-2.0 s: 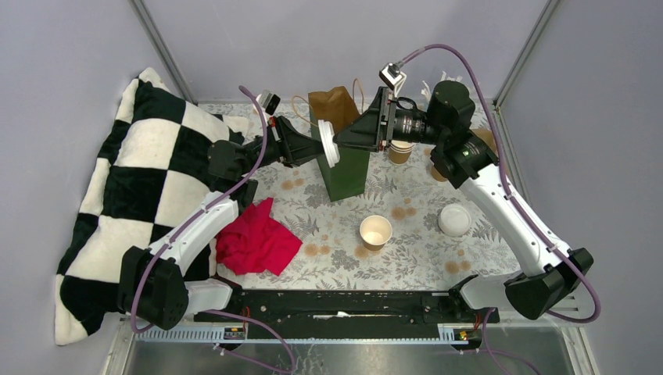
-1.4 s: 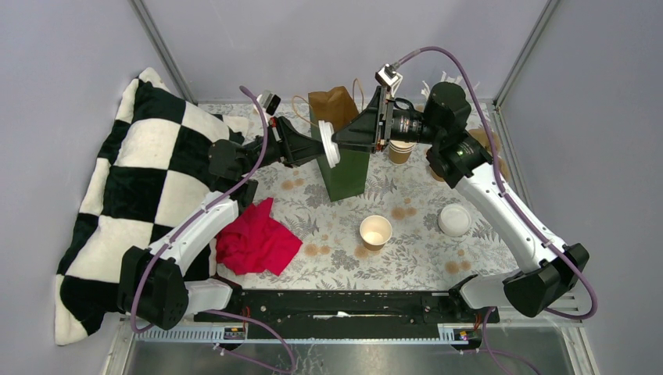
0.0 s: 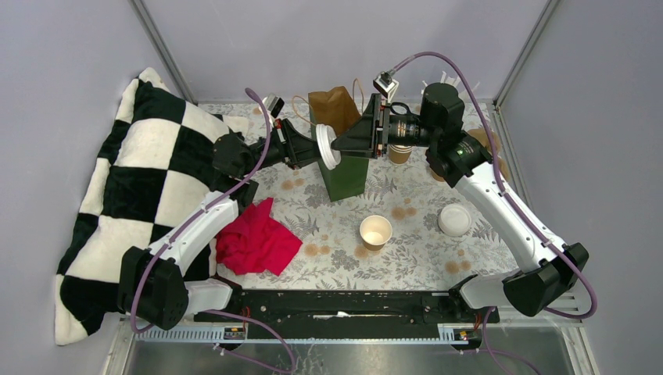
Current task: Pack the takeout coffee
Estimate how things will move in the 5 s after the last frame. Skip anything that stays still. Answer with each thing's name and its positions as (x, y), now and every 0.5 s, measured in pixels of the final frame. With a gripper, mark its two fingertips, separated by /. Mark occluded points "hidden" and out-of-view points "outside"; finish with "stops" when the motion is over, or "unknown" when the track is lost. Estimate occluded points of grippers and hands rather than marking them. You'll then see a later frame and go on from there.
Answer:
robot's left gripper: (333, 147)/(333, 147) (333, 148)/(333, 148) (333, 148)/(333, 148) (333, 148)/(333, 148) (333, 148)/(333, 148) (333, 148)/(333, 148) (333, 148)/(333, 148) (332, 148)/(332, 148) (323, 127)/(323, 127) (318, 155)/(318, 155) (312, 147)/(312, 147)
robot's right gripper: (331, 145)/(336, 151) (331, 144)/(337, 150) (331, 144)/(338, 150) (331, 144)/(338, 149) (332, 144)/(340, 149) (332, 145)/(341, 149) (333, 144)/(340, 147) (333, 144)/(342, 148) (348, 148)/(367, 144) (359, 162)/(378, 154) (351, 158)/(369, 155)

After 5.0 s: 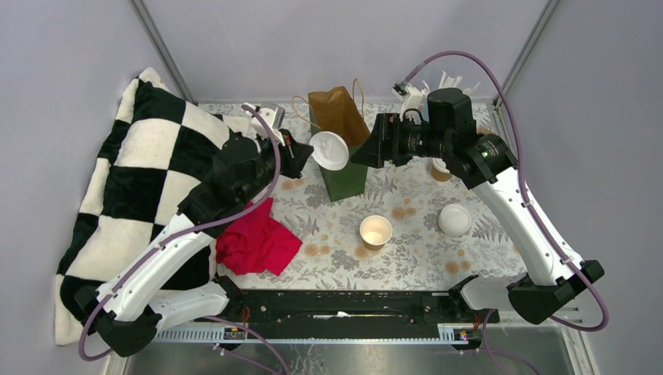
white plastic cup lid: (329, 150) (337, 152) (340, 156) (341, 165) (342, 168) (361, 196) (373, 217) (375, 218) (373, 212) (371, 207) (358, 195)
robot's left gripper: (312, 147)/(312, 147) (324, 143)/(324, 143) (322, 152)/(322, 152) (323, 162)/(323, 162) (322, 167)/(323, 167) (316, 168)/(342, 179) (377, 218)/(383, 248) (375, 236)/(374, 253) (371, 236)/(370, 244) (367, 240)/(367, 240) (358, 212)/(358, 212)
robot's right gripper: (351, 158)/(369, 155) (350, 157)/(364, 152) (353, 160)/(373, 154) (357, 162)/(367, 159) (359, 165)/(359, 165) (383, 185)/(383, 185) (383, 223)/(383, 223) (381, 224)/(381, 224) (379, 223)/(379, 223) (378, 222)/(378, 222) (376, 183)/(403, 184)

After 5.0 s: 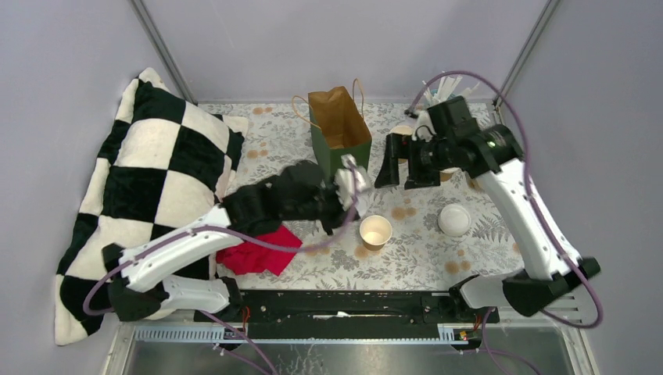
white plastic cup lid: (358, 197) (347, 166) (343, 157) (342, 157) (341, 157) (345, 162) (368, 192) (381, 225) (377, 230) stops
robot's left gripper: (360, 217)/(360, 217) (341, 150)/(341, 150) (339, 145)/(339, 145) (339, 145)/(339, 145) (339, 145)/(339, 145) (340, 148)/(338, 145) (318, 167)/(327, 155) (308, 196)/(324, 186) (307, 198)/(325, 189) stops
robot's right gripper: (375, 185)/(402, 186) (365, 170)/(386, 167) (339, 171)/(364, 167) (333, 166)/(358, 163) (333, 163)/(356, 160) (333, 164)/(355, 161) (359, 198)/(384, 193) (373, 231)/(398, 224) (369, 233)/(393, 226) stops

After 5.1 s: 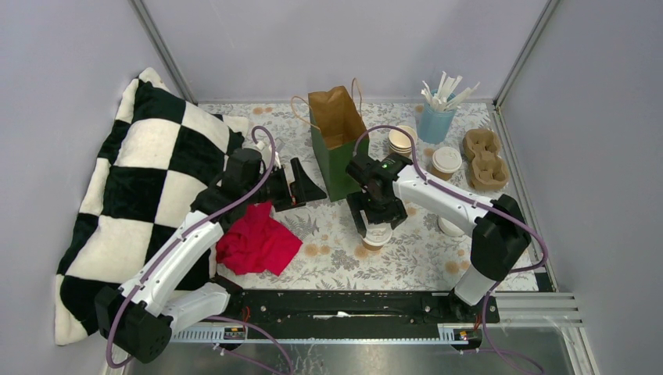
robot's left gripper: (306, 202)/(325, 194) (313, 208)/(332, 203) (348, 232)/(360, 235) (345, 225)/(356, 223) (350, 229)/(359, 226) (351, 230)/(360, 226) (352, 225)/(360, 222) (351, 225)/(359, 223) (351, 225)/(360, 223) (350, 222)/(364, 218) (351, 221)/(362, 217)
robot's right gripper: (364, 235)/(391, 228) (369, 228)/(398, 223) (382, 229)/(399, 233) (382, 220)/(393, 225) (381, 223)/(392, 228) (381, 224)/(392, 229) (381, 231)/(390, 237) (381, 216)/(393, 225) stops

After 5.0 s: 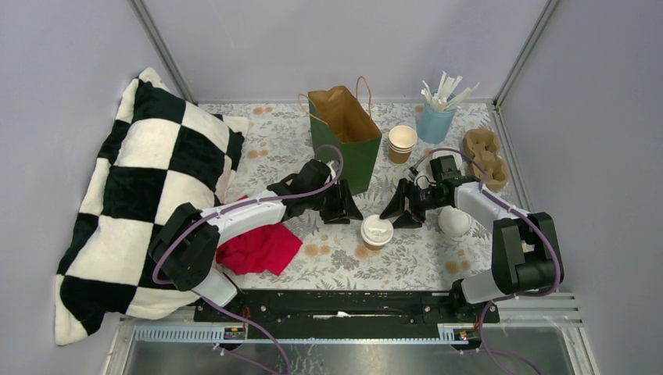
white plastic cup lid: (377, 229) (378, 229) (379, 230) (379, 230) (380, 230) (380, 231) (380, 231) (380, 231) (380, 230) (382, 229) (404, 211)
brown paper coffee cup: (376, 233) (377, 233) (378, 234) (379, 234) (380, 234) (380, 234) (380, 234) (380, 234) (380, 233) (381, 232) (403, 214)
robot's left gripper: (351, 221)/(362, 217) (351, 227)/(363, 224) (352, 229)/(363, 227) (351, 227)/(364, 227) (340, 223)/(360, 225) (324, 212)/(345, 213) (320, 214)/(341, 215) stops
robot's right gripper: (380, 217)/(391, 226) (381, 219)/(391, 227) (382, 223)/(391, 231) (383, 220)/(398, 230) (375, 218)/(401, 217) (371, 233)/(398, 221) (368, 231)/(395, 220) (369, 231)/(393, 222) (370, 232)/(394, 224) (370, 229)/(394, 222) (392, 208)/(417, 207)

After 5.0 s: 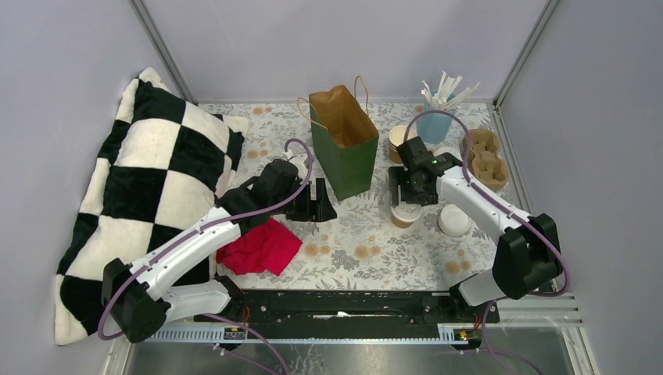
white plastic cup lid: (406, 209) (423, 186) (422, 178) stops
brown paper coffee cup: (405, 212) (422, 190) (421, 182) stops
robot's left gripper: (314, 213)/(336, 214) (309, 198)/(331, 200) (305, 193)/(327, 195) (304, 192)/(327, 193) (300, 147)/(327, 154) (285, 136)/(314, 146) (283, 127)/(313, 136) stops
robot's right gripper: (396, 205)/(421, 204) (413, 178)/(437, 180) (410, 173)/(437, 175) (411, 168)/(440, 170) (450, 147)/(475, 157) (477, 161)/(489, 169) (477, 157)/(484, 161) (471, 158)/(480, 163) stops

